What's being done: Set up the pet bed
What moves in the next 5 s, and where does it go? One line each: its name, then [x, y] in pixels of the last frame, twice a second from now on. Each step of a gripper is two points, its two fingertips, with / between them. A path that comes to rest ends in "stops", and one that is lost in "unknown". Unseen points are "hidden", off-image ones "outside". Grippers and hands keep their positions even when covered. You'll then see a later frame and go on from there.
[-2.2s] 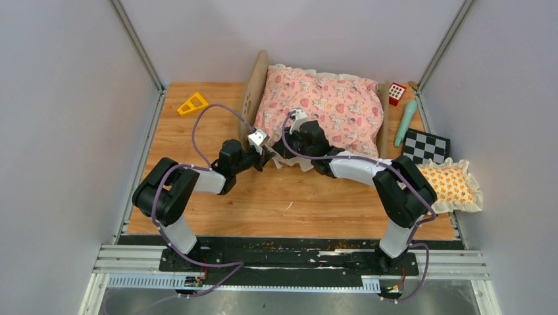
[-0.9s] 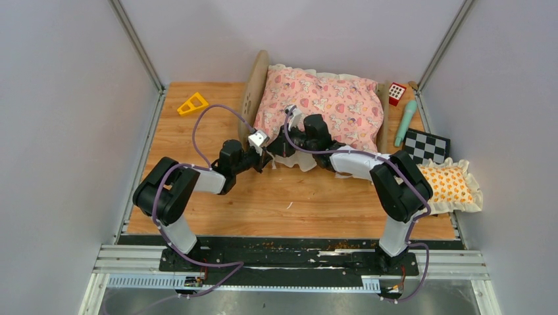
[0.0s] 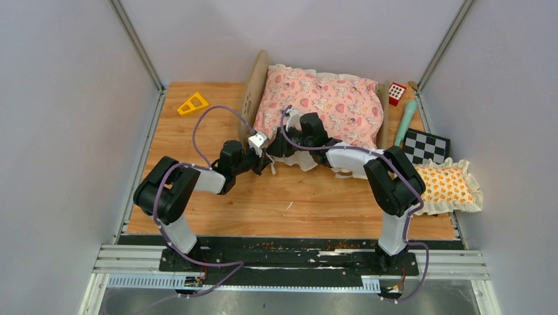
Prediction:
robot's right gripper: [265, 152]/[267, 151] [265, 153]/[266, 153] [273, 153]/[273, 153] [279, 152]/[279, 152] [279, 151]/[280, 150] [278, 149]/[282, 148] [272, 154]/[276, 152] [269, 152]/[274, 151] [270, 150]/[271, 150] [274, 147]/[275, 147] [280, 142]/[280, 142]

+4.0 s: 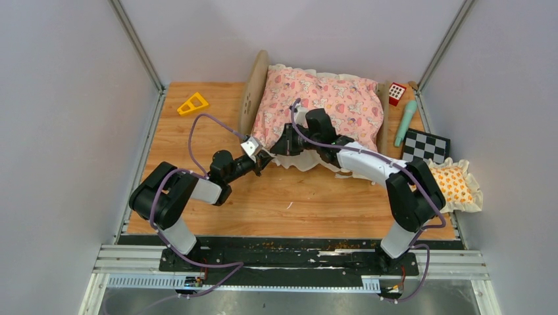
robot's left gripper: [276, 153]/[276, 153] [276, 153]/[277, 154] [276, 153]/[277, 154] [275, 155]/[275, 155] [269, 155]/[269, 155] [260, 166]/[260, 166] [256, 175]/[256, 175] [256, 172]/[256, 172] [257, 168]/[258, 168] [256, 166]/[258, 167] [253, 164]/[256, 165]
robot's right gripper: [270, 150]/[271, 150] [275, 147]/[275, 147] [280, 142]/[281, 142] [281, 143]/[281, 142] [281, 142]/[282, 142] [271, 156]/[271, 156] [264, 162]/[264, 162] [264, 160]/[265, 160] [264, 157]/[264, 157] stops

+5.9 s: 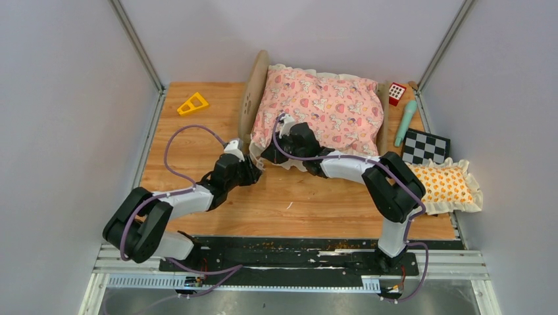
robot's left gripper: [255, 172]/[261, 171] [259, 169]/[264, 168] [261, 166]/[267, 164] [265, 162]/[265, 162] [260, 167]/[260, 167] [251, 168]/[251, 168] [247, 177]/[247, 177] [241, 182]/[241, 182] [236, 181]/[236, 181] [238, 174]/[238, 174] [233, 174]/[241, 173]
robot's right gripper: [262, 154]/[263, 154] [263, 153]/[263, 153] [263, 153]/[263, 153] [263, 153]/[263, 153] [263, 153]/[263, 153] [264, 152]/[264, 152] [264, 149]/[264, 148] [266, 138]/[266, 138] [274, 140]/[274, 140] [283, 143]/[283, 143] [277, 146]/[295, 137]

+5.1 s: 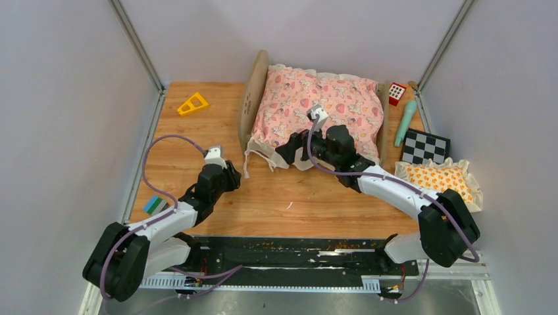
robot's left gripper: [232, 174]/[239, 173] [240, 161]/[248, 162] [242, 162]/[252, 163] [247, 158]/[250, 158] [249, 157]/[252, 157] [250, 157]/[252, 158] [250, 158]/[253, 158] [250, 158]/[252, 158] [250, 158]/[250, 158] [246, 156]/[246, 156] [242, 151]/[242, 151]
robot's right gripper: [276, 148]/[295, 138] [267, 161]/[279, 142] [266, 170]/[277, 149] [264, 170]/[273, 149] [259, 167]/[266, 150] [258, 159]/[266, 147] [261, 157]/[267, 147] [268, 151]/[268, 151] [268, 143]/[268, 143] [271, 137]/[271, 137] [274, 126]/[275, 126]

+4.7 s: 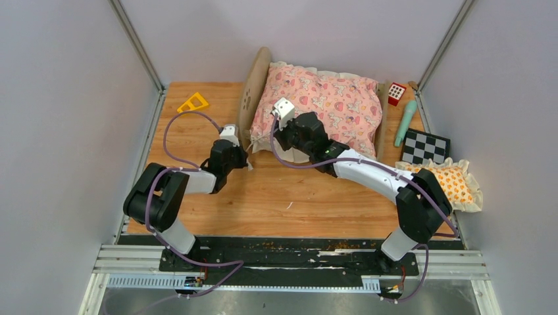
small orange duck-print pillow: [439, 186] [439, 186] [439, 186] [439, 186] [439, 186] [438, 186] [443, 178] [436, 158] [333, 109] [285, 132] [275, 136]
robot's left gripper: [246, 153]/[246, 153] [238, 150]/[238, 150] [237, 150]/[238, 150] [217, 160]/[233, 153] [210, 160]/[230, 151] [215, 155]/[235, 148] [220, 157]/[240, 151] [219, 148]/[239, 144] [228, 138]/[246, 140] [250, 127]/[263, 137] [250, 133]/[261, 144]
robot's right gripper: [273, 131]/[274, 131] [274, 123]/[274, 123] [271, 127]/[272, 127] [267, 170]/[274, 157] [360, 127]/[385, 133] [427, 156]/[440, 180] [423, 182]/[428, 192] [436, 150]/[436, 152] [325, 132]/[326, 131] [282, 154]/[283, 153] [285, 150]/[286, 149]

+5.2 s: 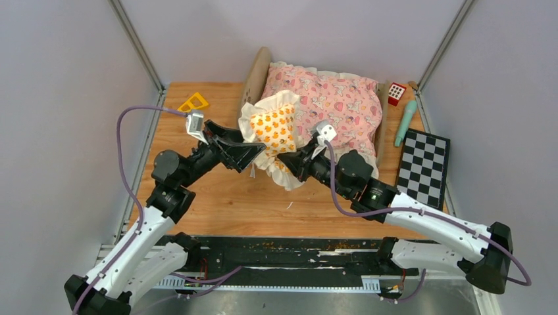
small orange duck-print pillow: [274, 137] [267, 154] [271, 161] [273, 172] [283, 166] [290, 160] [286, 119] [280, 86] [272, 91] [273, 93] [273, 96]
robot's left gripper: [255, 132]/[264, 144] [269, 140]/[270, 140] [275, 153]/[275, 153] [276, 167]/[276, 167] [272, 156]/[273, 179] [274, 150]/[276, 171] [283, 121]/[283, 121] [280, 79]/[280, 79] [279, 77]/[279, 77] [269, 82]/[280, 82] [267, 74]/[285, 76]
robot's right gripper: [278, 155]/[280, 154] [270, 177]/[279, 165] [328, 176]/[341, 164] [290, 186]/[306, 163] [285, 173]/[286, 172] [286, 172]/[287, 171] [301, 173]/[313, 162] [345, 171]/[361, 164] [343, 173]/[360, 166] stops

